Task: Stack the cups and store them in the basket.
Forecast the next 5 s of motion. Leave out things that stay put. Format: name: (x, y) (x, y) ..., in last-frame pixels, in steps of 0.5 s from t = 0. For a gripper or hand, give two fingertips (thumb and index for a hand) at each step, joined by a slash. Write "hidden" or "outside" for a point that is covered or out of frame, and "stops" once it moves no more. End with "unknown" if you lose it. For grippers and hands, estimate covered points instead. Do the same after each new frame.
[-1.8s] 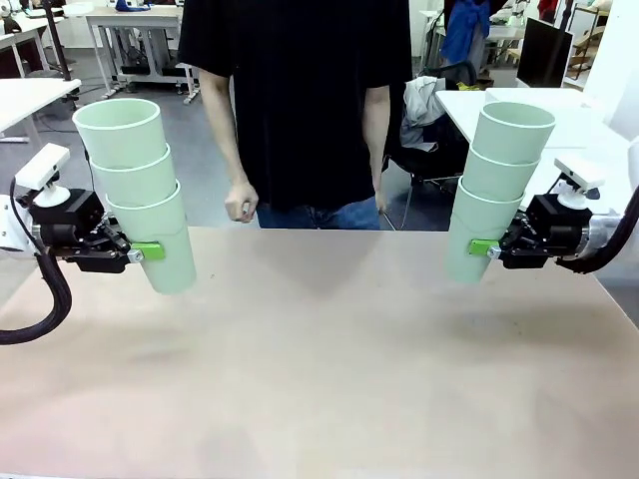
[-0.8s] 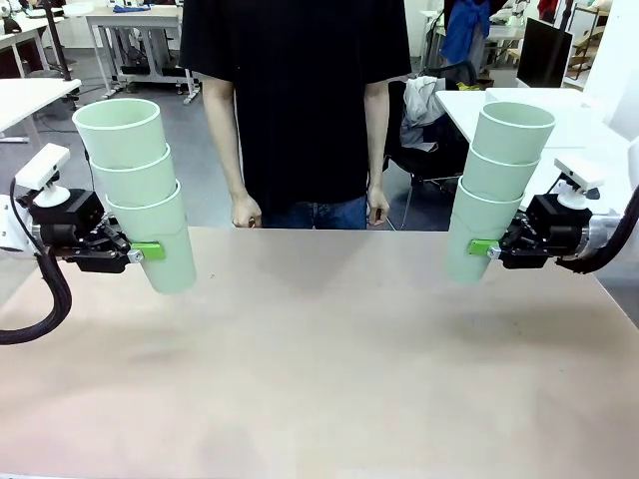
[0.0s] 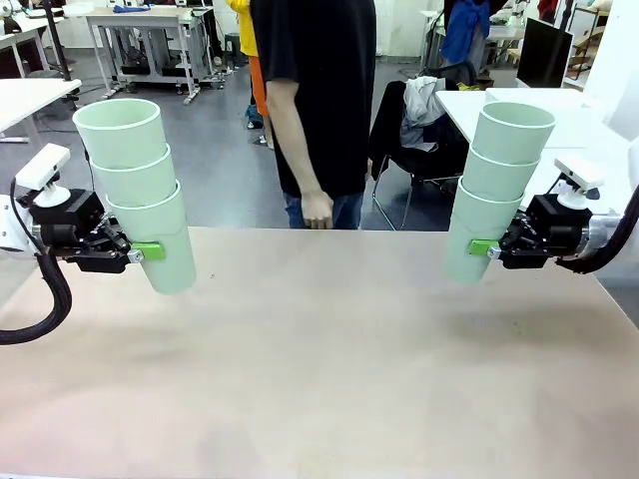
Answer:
white plastic basket: (540, 117) (540, 117) (540, 117) (540, 117) (540, 117) (528, 98) (510, 79) (485, 80) (472, 87) (445, 106) (399, 133)
hand on the left: (329, 227)/(323, 229) (380, 195)/(375, 200) (431, 164)/(426, 171) (481, 133)/(477, 143) (551, 100)/(545, 113) (558, 81)/(550, 101) (543, 68)/(534, 95) (508, 66)/(499, 94) (477, 70)/(472, 100) (413, 88)/(414, 117) (324, 100)/(325, 130)
hand on the right: (366, 178)/(368, 181) (402, 149)/(406, 152) (438, 120)/(444, 124) (473, 92)/(482, 96) (481, 100)/(491, 99) (481, 76)/(489, 73) (476, 50)/(483, 45) (463, 47)/(473, 45) (472, 53)/(486, 52) (480, 69)/(497, 69) (459, 89)/(477, 91)

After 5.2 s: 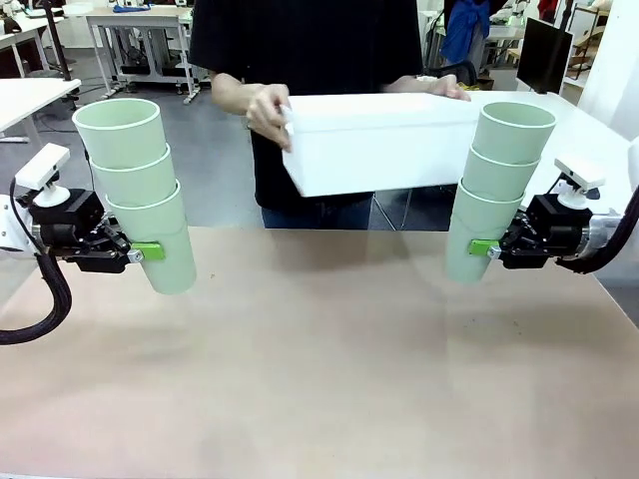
stack of green cups: (140, 191) (140, 191) (140, 191) (140, 191) (140, 191) (140, 191) (140, 191) (133, 169) (154, 122) (239, 103) (290, 129)
white plastic basket: (380, 143) (316, 197) (313, 225) (318, 229) (323, 233) (323, 233) (323, 234) (323, 236) (323, 239) stops
hand on the left: (289, 103)/(289, 134) (226, 160)/(214, 166) (218, 182)/(208, 192) (218, 185)/(208, 195) (222, 192)/(213, 203) (221, 204)/(214, 218) (221, 210)/(215, 226) stops
hand on the right: (450, 97)/(468, 100) (404, 152)/(420, 165) (412, 178)/(424, 187) (414, 182)/(426, 189) (419, 182)/(431, 189) (419, 165)/(433, 176) (419, 161)/(434, 174) (421, 165)/(435, 177) (422, 170)/(436, 182) (422, 176)/(436, 187) (424, 174)/(436, 188)
robot's left gripper: (164, 250)/(184, 216) (164, 250)/(184, 216) (164, 250)/(184, 216) (164, 250)/(184, 216) (164, 250)/(184, 216) (164, 250)/(184, 216) (164, 250)/(184, 216) (160, 238)/(179, 205) (159, 182)/(179, 156) (222, 161)/(236, 136) (270, 179)/(278, 153)

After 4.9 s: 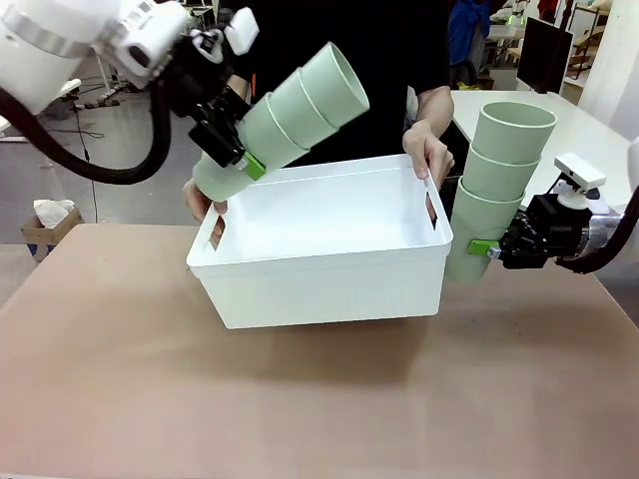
stack of green cups: (285, 122) (305, 158) (307, 196) (313, 219) (312, 233) (310, 241) (310, 267) (304, 268) (303, 270) (310, 273) (325, 276)
white plastic basket: (321, 242) (320, 241) (322, 238) (323, 235) (324, 237) (323, 237) (321, 237) (313, 238) (304, 236) stops
hand on the left: (222, 212)/(216, 231) (218, 206)/(214, 228) (215, 206)/(215, 228) (212, 206)/(219, 226) (216, 208)/(223, 229) (215, 206)/(221, 227) (212, 207)/(219, 225) (204, 193)/(209, 212) (198, 173)/(198, 195) (196, 159)/(192, 184) (200, 159)/(196, 185)
hand on the right: (422, 177)/(436, 189) (427, 167)/(435, 187) (427, 166)/(435, 185) (423, 165)/(431, 183) (423, 173)/(430, 189) (423, 173)/(430, 190) (422, 175)/(429, 191) (419, 182)/(426, 196) (414, 195)/(419, 208) (412, 205)/(415, 219) (415, 205)/(418, 219)
robot's left gripper: (264, 176)/(273, 150) (283, 198)/(290, 170) (286, 232)/(292, 205) (292, 245)/(296, 219) (295, 240)/(298, 211) (296, 224)/(299, 196) (255, 153)/(266, 134) (125, 114)/(153, 100) (109, 148)/(138, 133) stops

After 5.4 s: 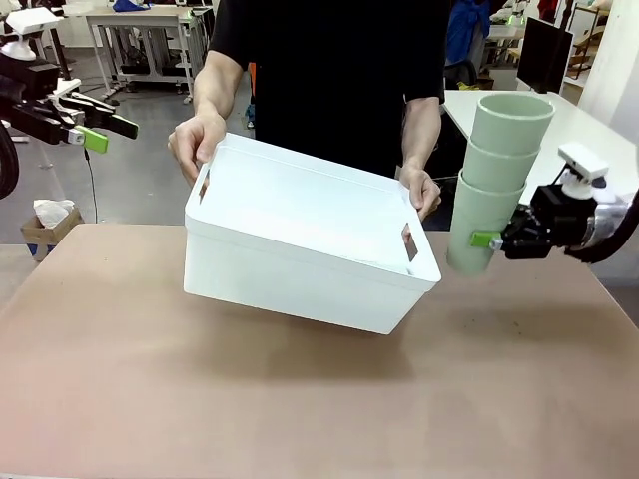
stack of green cups: (337, 278) (341, 277) (344, 276) (347, 275) (348, 276) (356, 276) (358, 278) (357, 279) (356, 278) (355, 276) hidden
stack of green cups: (496, 179) (438, 160) (380, 141) (326, 135) (334, 173) (341, 212) (341, 224) (338, 229) (339, 234) (342, 239) (344, 239)
white plastic basket: (308, 236) (313, 237) (317, 238) (322, 239) (324, 240) (336, 241) (338, 243) (338, 244) (337, 243) (336, 241) (335, 238)
hand on the left: (203, 159)/(199, 186) (204, 163)/(202, 190) (206, 168)/(204, 194) (208, 173)/(207, 199) (209, 175)/(209, 201) (218, 175)/(217, 202) stops
hand on the right: (417, 206)/(420, 220) (422, 202)/(425, 216) (427, 198)/(430, 212) (432, 195)/(435, 210) (432, 196)/(435, 210) (436, 199)/(437, 217) (436, 200)/(437, 219) (436, 201)/(436, 219) (437, 199)/(438, 214) (437, 195)/(439, 211) (436, 189)/(440, 205)
robot's right gripper: (454, 207)/(470, 234) (450, 143)/(459, 167) (393, 133)/(396, 163) (349, 161)/(348, 193) (358, 186)/(357, 218) (365, 217)/(366, 249) (362, 228)/(362, 263) (354, 215)/(355, 252) (360, 180)/(356, 216) (410, 118)/(404, 147) (502, 94)/(504, 113)

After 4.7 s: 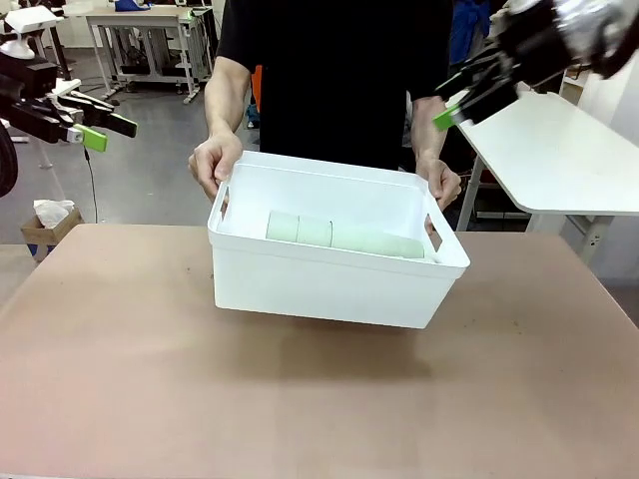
stack of green cups: (354, 275) hidden hidden hidden hidden hidden hidden (532, 103) hidden hidden hidden
stack of green cups: (343, 241) (345, 237) (346, 234) (347, 230) (364, 217) (414, 190) (466, 148) (500, 107) hidden hidden hidden
white plastic basket: (335, 241) (335, 236) (334, 231) (334, 226) (357, 213) (410, 187) (460, 150) (498, 112) (526, 92) (538, 86) (543, 97)
hand on the left: (220, 177)/(218, 202) (219, 176)/(217, 200) (218, 175)/(217, 199) (217, 173)/(218, 196) (244, 166)/(248, 190) (319, 156)/(325, 177) (407, 130)/(411, 148) (482, 100)/(483, 117) (532, 83)/(529, 102) (558, 77)/(552, 97) (561, 87)/(555, 106)
hand on the right: (436, 195)/(439, 211) (435, 185)/(440, 202) (434, 176)/(441, 193) (434, 167)/(442, 185) (441, 154)/(450, 167) (461, 126)/(470, 132) (481, 93)/(489, 95) (493, 62)/(502, 62) (493, 49)/(503, 48) (494, 49)/(503, 48) (503, 60)/(513, 58)
robot's right gripper: (446, 95)/(441, 119) (523, 118)/(526, 137) (523, 127)/(526, 147) stops

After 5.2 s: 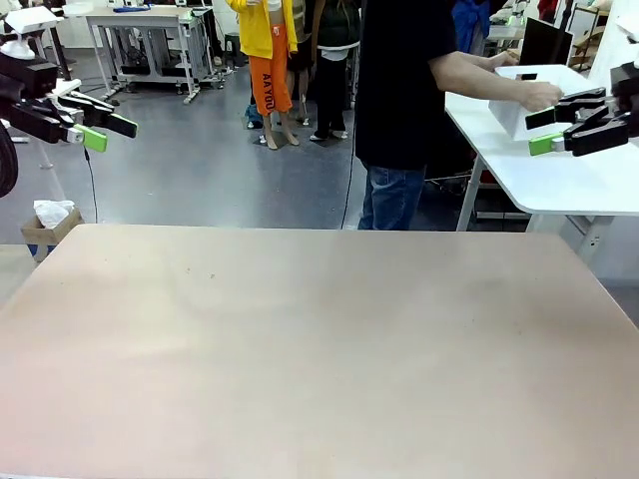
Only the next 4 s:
white plastic basket: (545, 103) (548, 114) (551, 125) stops
hand on the left: (561, 94)/(554, 111) (566, 105)/(559, 123) (570, 116)/(564, 134) (528, 130)/(521, 142) (456, 163)/(449, 169) (410, 190)/(404, 195) (407, 189)/(401, 195) stops
hand on the right: (509, 65)/(519, 63) (512, 78)/(521, 78) (515, 91)/(525, 91) outside outside outside outside outside outside

